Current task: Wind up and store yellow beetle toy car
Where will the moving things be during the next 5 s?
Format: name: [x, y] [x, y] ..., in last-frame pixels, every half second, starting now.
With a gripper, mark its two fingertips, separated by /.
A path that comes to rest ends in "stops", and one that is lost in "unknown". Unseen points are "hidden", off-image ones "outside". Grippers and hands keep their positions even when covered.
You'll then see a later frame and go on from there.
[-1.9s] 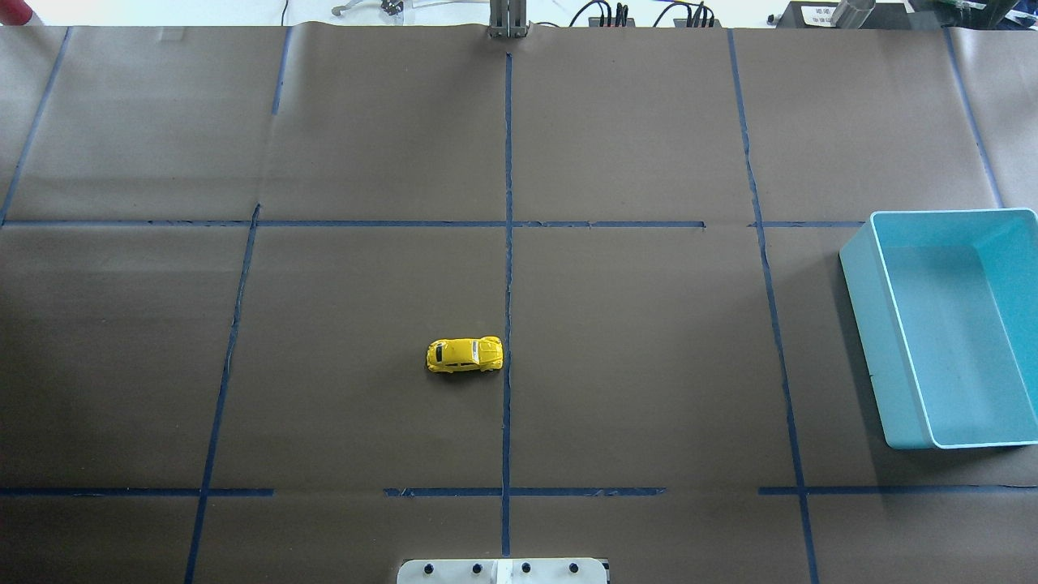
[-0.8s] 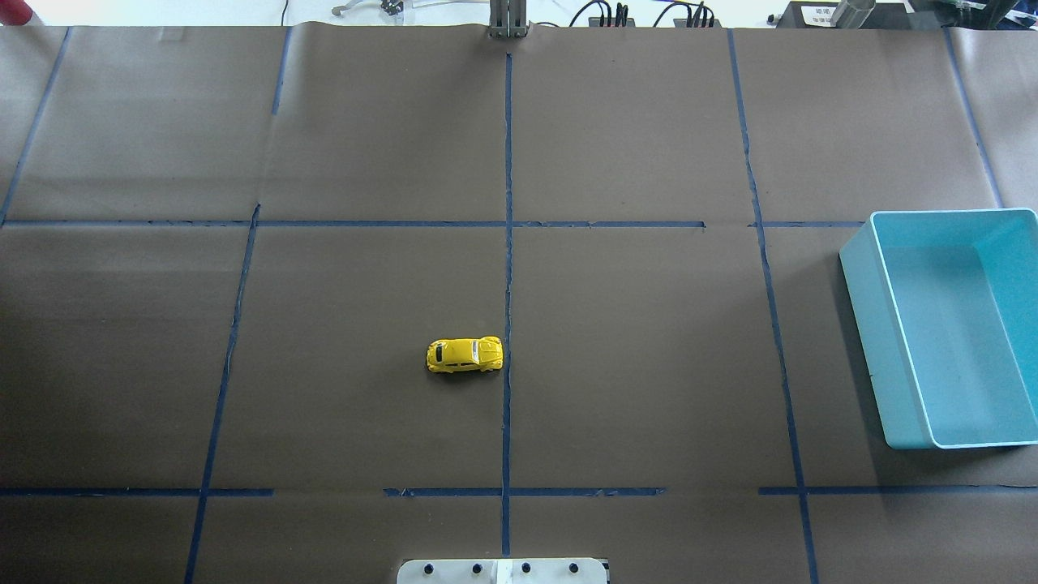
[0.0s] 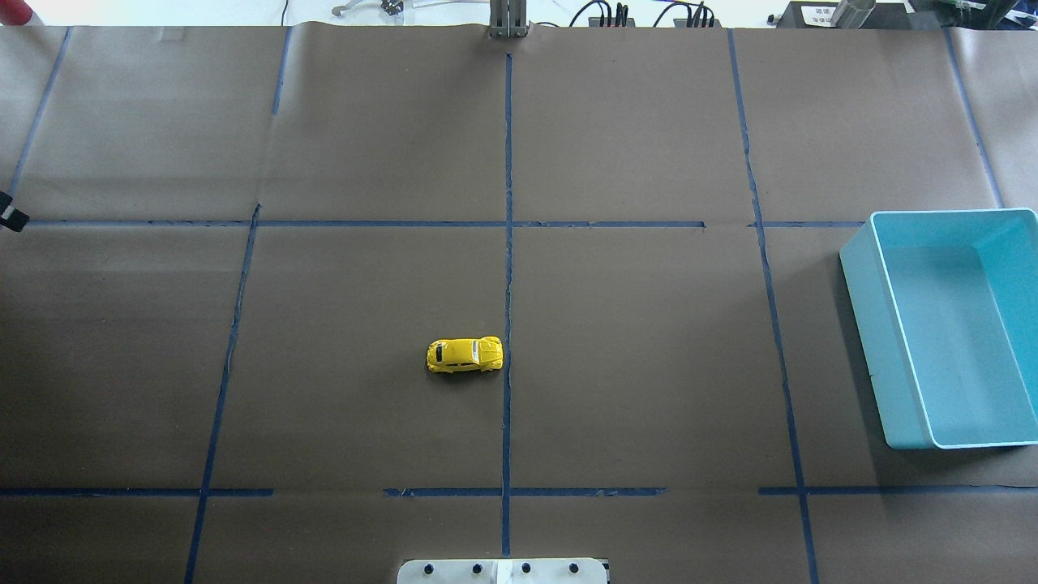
robot's left gripper: [25, 214]/[76, 238] [205, 245]/[242, 287] [348, 286]/[377, 340] [472, 307]/[505, 363] [507, 309]/[529, 373] [491, 284]/[484, 350] [498, 281]/[493, 344] [498, 303]/[498, 362] [496, 321]/[497, 380] [490, 325]/[490, 383] [483, 327]/[482, 385]

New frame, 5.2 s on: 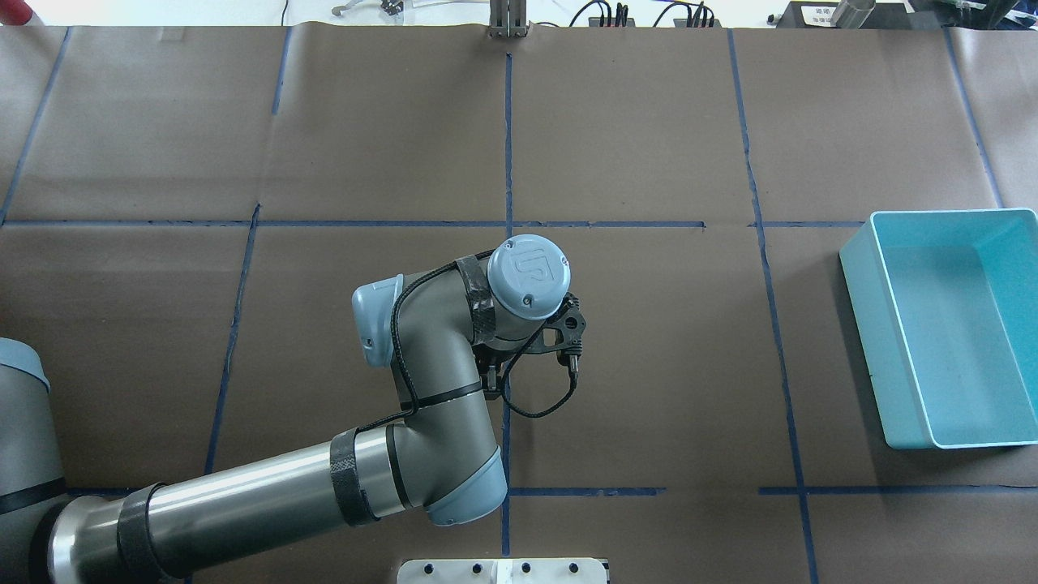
yellow beetle toy car: hidden hidden [495, 318] [500, 318] [509, 317] [517, 317] [521, 318] [518, 320] [508, 321] [501, 318] [491, 319]
robot's left gripper: [480, 329]/[480, 386] [481, 337]/[480, 369] [496, 309]/[496, 342] [520, 298]/[520, 331] [536, 303]/[536, 335] [533, 299]/[533, 331] [533, 302]/[534, 333] [529, 305]/[530, 336] [522, 304]/[523, 335] [514, 303]/[516, 333] [507, 304]/[507, 334]

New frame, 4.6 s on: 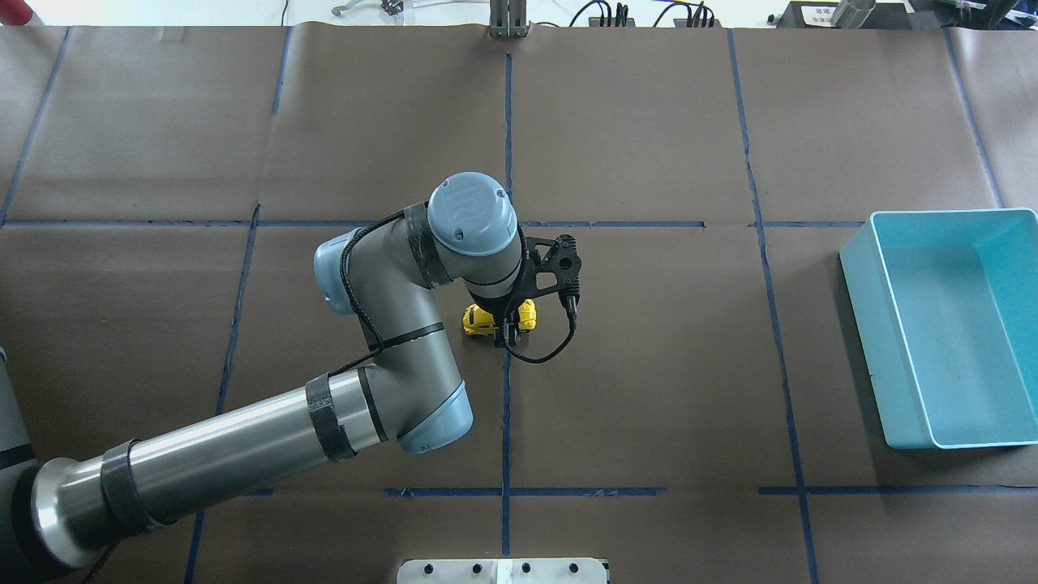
yellow beetle toy car: [500, 318] [489, 319] [479, 321] [466, 321] [452, 321] [439, 323] [426, 322] [418, 321] stops
robot's left gripper: [513, 303]/[514, 333] [505, 304]/[506, 334] [494, 306]/[494, 336] [479, 308]/[480, 338] [465, 307]/[465, 337] [455, 308]/[455, 338] [442, 308]/[441, 338] [435, 306]/[435, 337] [428, 306]/[428, 337] stops

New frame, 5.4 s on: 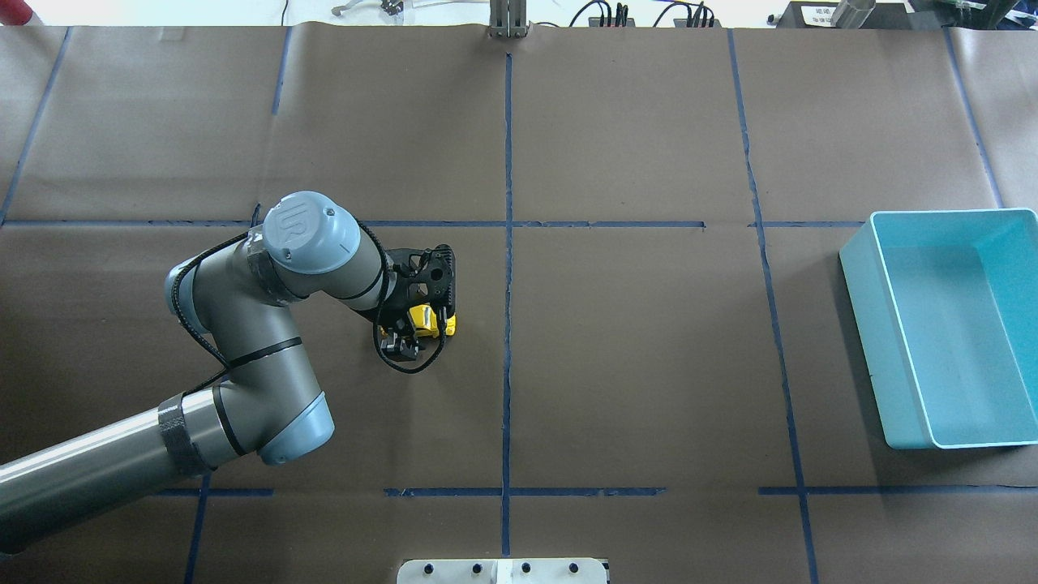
yellow beetle toy car: [418, 321] [563, 316] [708, 312] [811, 308] stops
robot's left gripper: [420, 299]/[419, 348] [418, 295]/[417, 351] [405, 281]/[404, 336] [346, 237]/[351, 291] [307, 258]/[312, 309] [276, 274]/[281, 325] [231, 281]/[237, 332] [159, 284]/[169, 333] [33, 270]/[55, 314] outside outside
robot's right gripper: outside outside outside outside outside outside outside outside [926, 267]/[969, 230] [858, 298]/[879, 244] [845, 323]/[847, 265]

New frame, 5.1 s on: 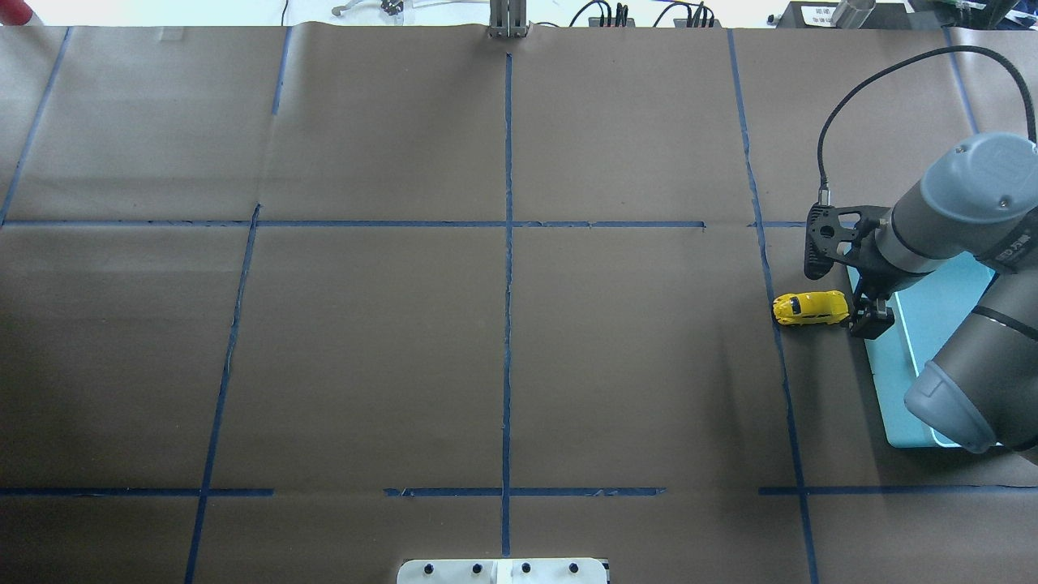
yellow beetle toy car: [811, 308] [811, 308] [811, 308] [811, 308] [811, 308] [816, 304] [824, 298] [833, 291] [903, 292] [982, 322] [976, 327]
robot's right gripper: [842, 326]/[843, 267] [824, 323]/[819, 266] [813, 317]/[806, 262] [811, 317]/[804, 262] [815, 324]/[807, 270] [812, 325]/[804, 277] [807, 319]/[803, 292] [829, 308]/[825, 278] [920, 313]/[913, 280] [986, 339]/[974, 308] [978, 344]/[969, 315]

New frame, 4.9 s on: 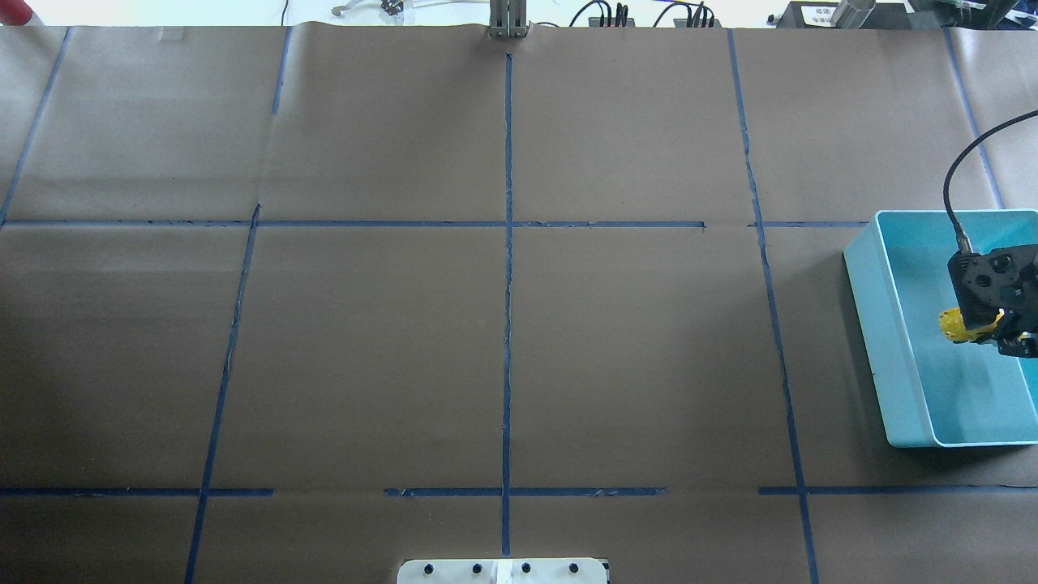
yellow beetle toy car: [978, 324] [968, 338] [962, 344] [956, 347] stops
robot's right gripper: [978, 342]/[969, 313] [970, 355]/[960, 326] [961, 360]/[951, 332] [961, 362]/[950, 331] [965, 371]/[945, 313] [1014, 352]/[1000, 287] outside outside outside outside outside

